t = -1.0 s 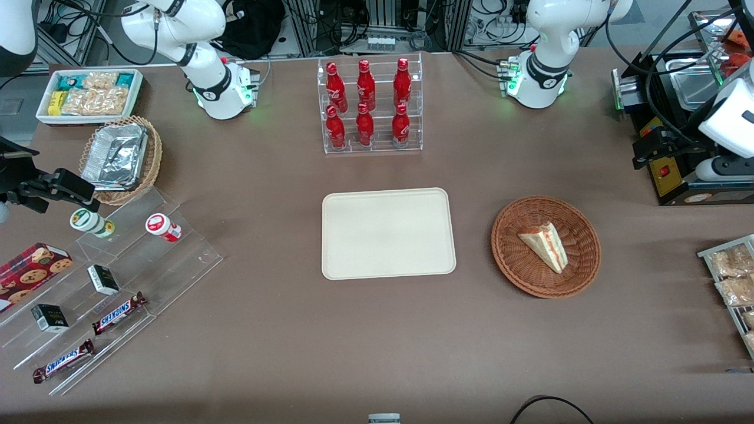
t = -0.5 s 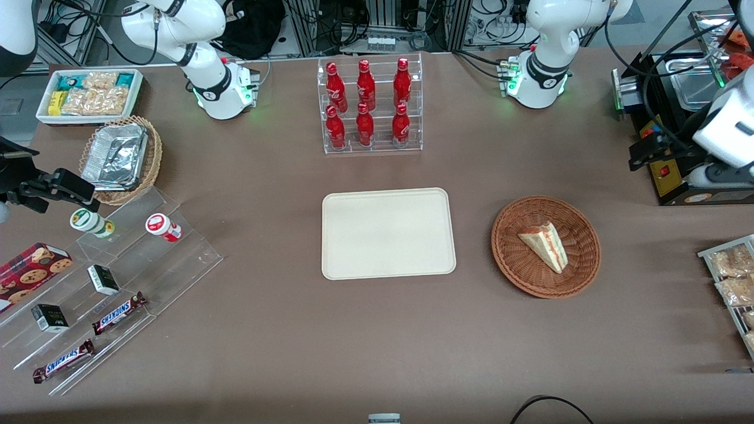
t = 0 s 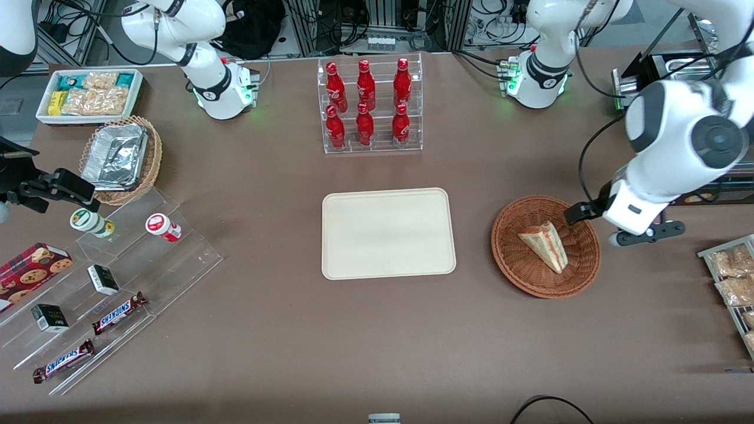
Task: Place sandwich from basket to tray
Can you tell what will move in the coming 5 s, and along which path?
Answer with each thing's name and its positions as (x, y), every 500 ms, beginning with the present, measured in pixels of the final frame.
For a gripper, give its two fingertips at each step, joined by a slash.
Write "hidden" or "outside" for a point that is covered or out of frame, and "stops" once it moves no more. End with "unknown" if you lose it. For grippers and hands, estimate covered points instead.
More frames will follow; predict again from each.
triangular wrapped sandwich: (545, 245) (545, 245) (545, 245) (545, 245) (548, 247) (537, 237) (455, 231) (390, 236) stops
gripper: (570, 222)/(607, 213) (548, 231)/(573, 211) (539, 238)/(563, 219) (530, 246)/(552, 228) (541, 243)/(547, 238) (534, 221)/(542, 216) (446, 204)/(452, 203) (385, 215)/(390, 215) (387, 218)/(392, 218) (381, 218)/(396, 217) (395, 221)/(429, 215)

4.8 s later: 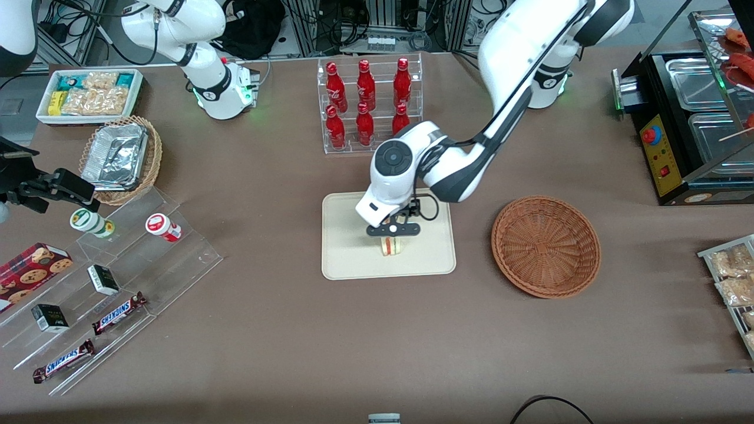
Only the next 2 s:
gripper: (378, 220)/(408, 218) (445, 214)/(483, 201) (553, 194)/(597, 180) (602, 165)/(651, 159) (629, 155)/(680, 150)

